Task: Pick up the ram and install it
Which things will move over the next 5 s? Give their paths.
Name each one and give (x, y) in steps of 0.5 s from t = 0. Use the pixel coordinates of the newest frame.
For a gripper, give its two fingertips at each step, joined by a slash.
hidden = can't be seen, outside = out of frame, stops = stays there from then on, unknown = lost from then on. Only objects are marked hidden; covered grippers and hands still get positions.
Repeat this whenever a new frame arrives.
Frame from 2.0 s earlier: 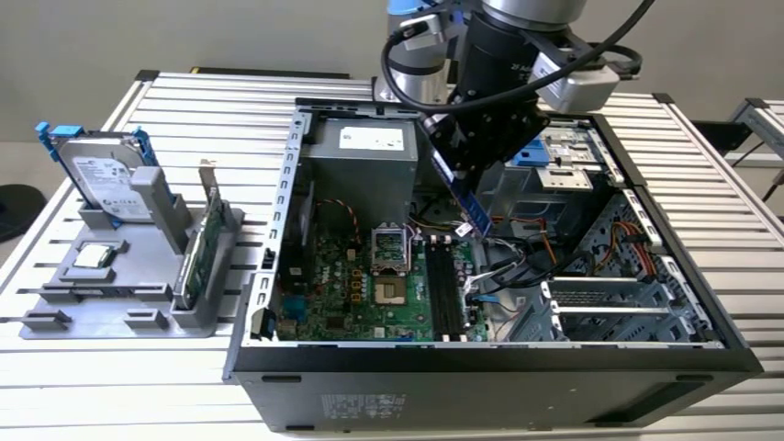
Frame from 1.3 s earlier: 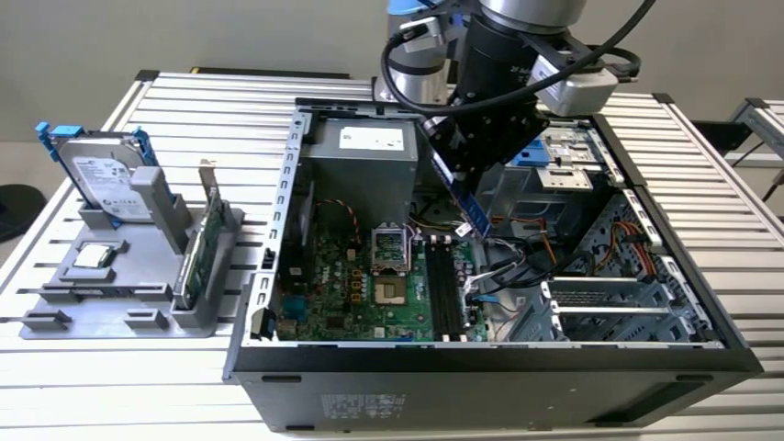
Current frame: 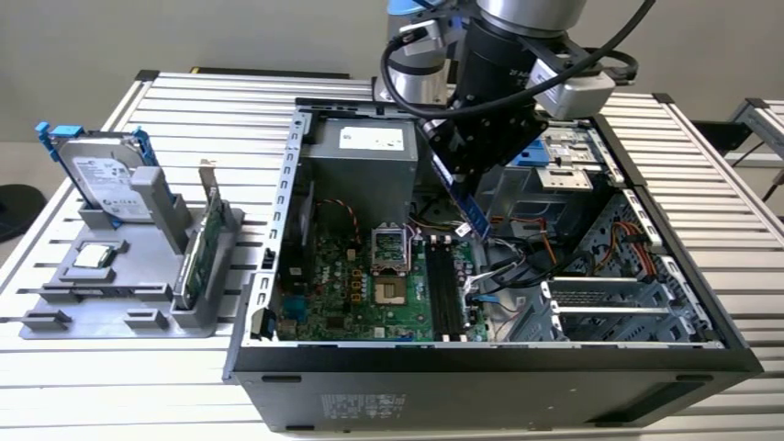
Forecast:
blue RAM stick: (461, 194) (461, 195) (461, 197) (461, 198) (461, 200) (461, 202) (460, 204) (459, 206) stops
gripper: (461, 193)/(461, 193) (462, 195)/(462, 195) (461, 196)/(461, 196) (461, 197)/(461, 197) (461, 200)/(461, 200) (460, 203)/(460, 203) (459, 205)/(459, 205) stops

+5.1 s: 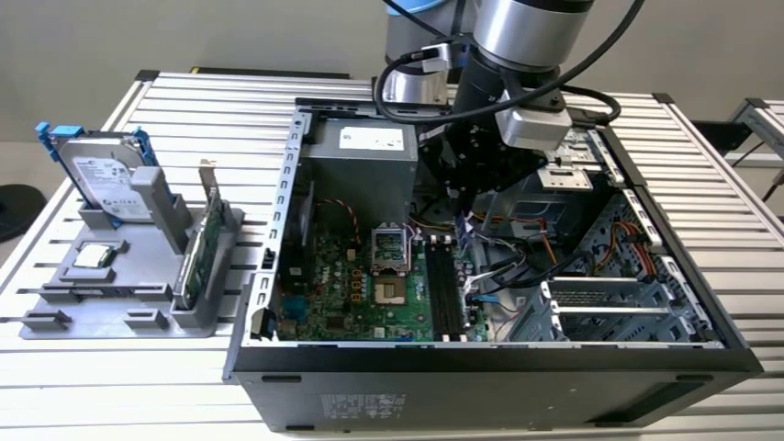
blue RAM stick: (457, 209) (457, 211) (456, 211) (456, 212) (456, 213) (456, 214) (456, 216) (455, 219) (454, 221) stops

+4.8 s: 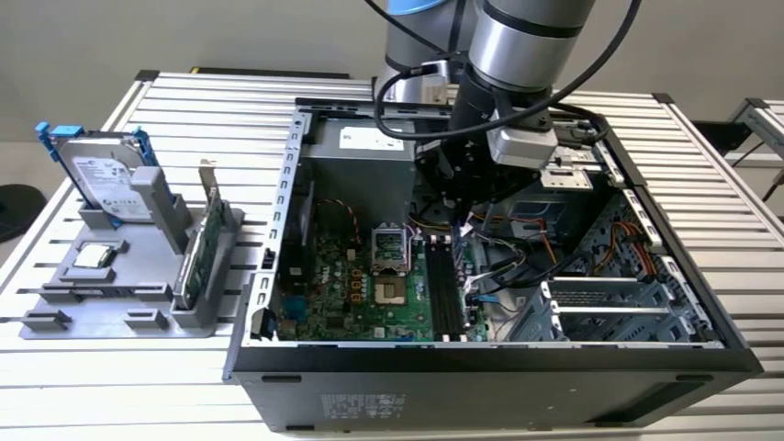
blue RAM stick: (454, 225) (454, 227) (454, 229) (454, 231) (454, 234) (455, 238) (455, 242) (455, 247) (455, 253) (454, 258) (454, 260)
gripper: (455, 220)/(455, 220) (455, 220)/(455, 220) (455, 221)/(455, 221) (454, 223)/(454, 223) (453, 226)/(453, 226) (453, 230)/(453, 230) (453, 234)/(453, 234) (454, 238)/(454, 238) (454, 244)/(454, 244) (454, 250)/(454, 250) (453, 252)/(453, 252)

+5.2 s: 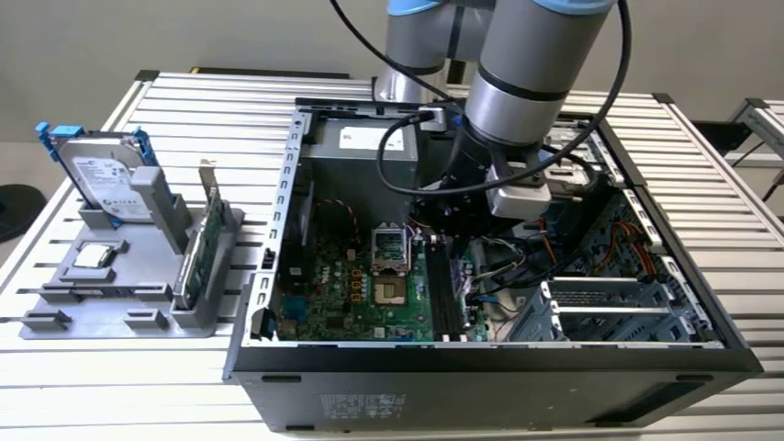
blue RAM stick: (454, 261) (456, 265) (457, 269) (458, 273) (459, 277) (460, 280) (461, 284) (462, 287) stops
gripper: (454, 252)/(454, 252) (454, 256)/(454, 256) (454, 260)/(454, 260) (458, 262)/(458, 262) (459, 264)/(459, 264) (459, 268)/(459, 268) (459, 272)/(459, 272) (460, 276)/(460, 276) stops

